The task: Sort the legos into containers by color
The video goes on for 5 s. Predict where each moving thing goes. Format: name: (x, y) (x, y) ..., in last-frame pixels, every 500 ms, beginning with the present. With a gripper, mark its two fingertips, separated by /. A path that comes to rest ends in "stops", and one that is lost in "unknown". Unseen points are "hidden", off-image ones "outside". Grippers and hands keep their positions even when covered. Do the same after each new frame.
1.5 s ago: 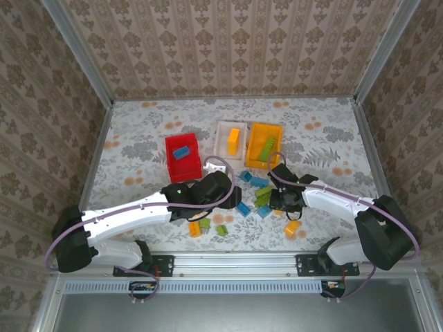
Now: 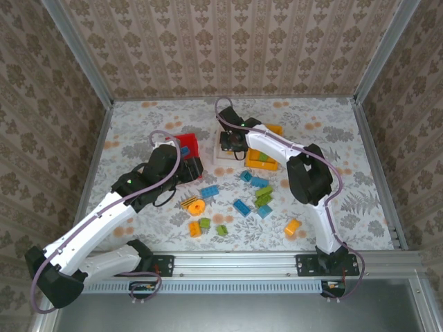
blue rectangular brick: (209, 192) (209, 192) (209, 192) (209, 192) (209, 192) (209, 192) (209, 192) (209, 193) (202, 182) (177, 161) (180, 162)
robot's left gripper: (183, 169)/(198, 165) (183, 169)/(198, 165) (181, 181)/(196, 177) (181, 216)/(202, 211) (194, 188)/(214, 186) (196, 185)/(213, 194) (202, 186)/(215, 197) (206, 190)/(215, 198) (199, 177)/(206, 179) (173, 159)/(180, 159) (175, 162)/(185, 161)
robot's right gripper: (227, 147)/(232, 147) (223, 148)/(232, 148) (233, 140)/(244, 141) (243, 199)/(257, 195) (240, 205)/(255, 200) (248, 197)/(265, 193) (246, 197)/(263, 193) (246, 197)/(263, 193) (241, 199)/(258, 194) (224, 185)/(241, 180) (233, 179)/(251, 177)

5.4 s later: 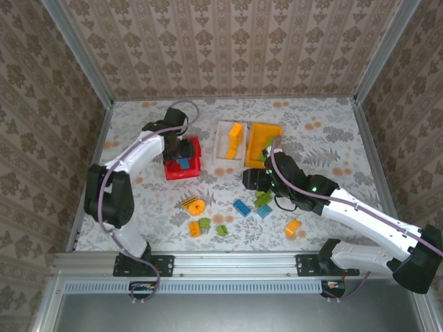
red bin: (182, 158) (172, 169) (172, 169) (181, 171) (184, 172) stops
blue rectangular brick: (183, 162) (175, 167) (175, 167) (182, 170) hidden hidden hidden hidden (185, 170) stops
blue rectangular brick: hidden (165, 181) (165, 181) (180, 184) hidden hidden hidden hidden hidden hidden hidden
orange curved brick: (292, 227) (292, 227) (292, 227) (292, 227) (292, 227) (276, 204) (252, 172) hidden (224, 149) stops
robot's left gripper: (175, 157)/(189, 154) (176, 157)/(189, 154) (169, 169)/(175, 168) (187, 165)/(193, 164) (189, 157)/(200, 156) (204, 176)/(218, 177) (194, 172)/(208, 172) (193, 174)/(207, 174) (189, 193)/(204, 193) (218, 202)/(236, 201) (231, 212)/(248, 202)
robot's right gripper: (246, 176)/(263, 175) (274, 197)/(290, 199) (284, 208)/(298, 212) (291, 217)/(307, 225) (289, 222)/(301, 230) (282, 196)/(288, 198) (233, 154)/(239, 155) (224, 143)/(233, 144) (224, 141)/(235, 141) (264, 169)/(279, 168) (279, 190)/(295, 189)

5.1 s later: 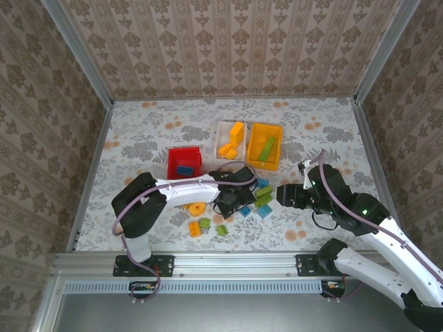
blue rectangular brick: (242, 207) (242, 207) (197, 181) (184, 176) (182, 174) stops
green brick: (264, 192) (264, 192) (264, 192) hidden hidden hidden (263, 192) (264, 191) (265, 168) (264, 152) (262, 149)
green brick: (263, 201) (263, 201) hidden hidden hidden hidden (264, 201) (267, 204) (270, 207) stops
robot's left gripper: (232, 213)/(248, 203) (238, 207)/(244, 203) (192, 178)/(198, 175) (173, 173)/(180, 171) (177, 171)/(189, 168) (195, 167)/(210, 166) (220, 187)/(235, 190) (219, 186)/(234, 189) (218, 184)/(234, 187) (217, 185)/(233, 187) (180, 209)/(201, 208)
robot's right gripper: (278, 192)/(294, 191) (278, 196)/(293, 195) (253, 202)/(267, 198) (234, 196)/(248, 191) (234, 193)/(249, 189) (262, 190)/(278, 193) (260, 187)/(274, 193) (262, 186)/(267, 188) (266, 152)/(271, 154) (261, 143)/(269, 145) (254, 136)/(268, 138)

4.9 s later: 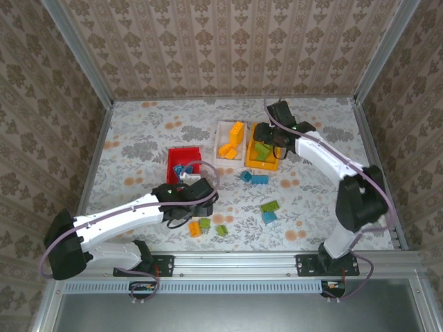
orange round piece: hidden hidden (198, 208) (209, 207) hidden hidden (229, 149) stops
robot's left gripper: (186, 205)/(206, 205) (179, 212)/(201, 211) (191, 209)/(208, 210) (208, 204)/(221, 205) (220, 188)/(233, 189) (218, 148)/(230, 147) (220, 149)/(236, 149) (222, 147)/(236, 147) (220, 190)/(236, 192) (207, 196)/(223, 196) (208, 195)/(225, 195)
robot's right gripper: (258, 135)/(270, 138) (240, 180)/(256, 177) (242, 183)/(258, 181) (242, 183)/(259, 181) (250, 178)/(267, 176) (252, 170)/(269, 170) (253, 168)/(270, 168) (269, 188)/(283, 190) (264, 220)/(283, 219) (262, 212)/(282, 212) (267, 199)/(281, 211)

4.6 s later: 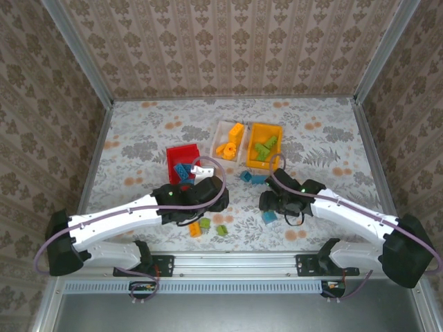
green brick: hidden hidden hidden (266, 163) (265, 155) (264, 148) stops
robot's left gripper: (207, 195)/(223, 196) (208, 195)/(225, 196) (209, 194)/(226, 195) (214, 189)/(231, 190) (215, 189)/(232, 190) (207, 196)/(225, 197) (181, 226)/(201, 221) (186, 233)/(201, 228) (191, 225)/(199, 223) (201, 163)/(209, 161) (217, 137)/(224, 138)
robot's right gripper: (265, 205)/(284, 208) (266, 201)/(279, 213) (270, 203)/(275, 208) (266, 147)/(272, 151) (266, 134)/(272, 136) (259, 127)/(273, 131) (243, 160)/(258, 160) (250, 190)/(265, 190) (246, 193)/(260, 192) (239, 166)/(255, 165) (247, 150)/(263, 153)

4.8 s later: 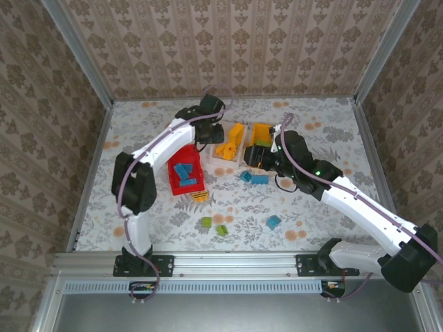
robot's left gripper: (211, 140)/(218, 139) (214, 140)/(226, 141) (214, 140)/(228, 141) (259, 195)/(274, 208) (263, 208)/(278, 222) (266, 208)/(283, 221) (267, 216)/(289, 229) (270, 223)/(278, 227) (229, 193)/(237, 195) (175, 164)/(183, 162) (177, 161)/(190, 158)
robot's right gripper: (246, 153)/(262, 155) (247, 151)/(263, 153) (255, 153)/(271, 156) (299, 184)/(316, 192) (317, 183)/(334, 192) (316, 184)/(334, 193) (320, 178)/(339, 186) (317, 178)/(336, 186) (278, 179)/(292, 182) (228, 182)/(244, 179) (228, 181)/(245, 178)

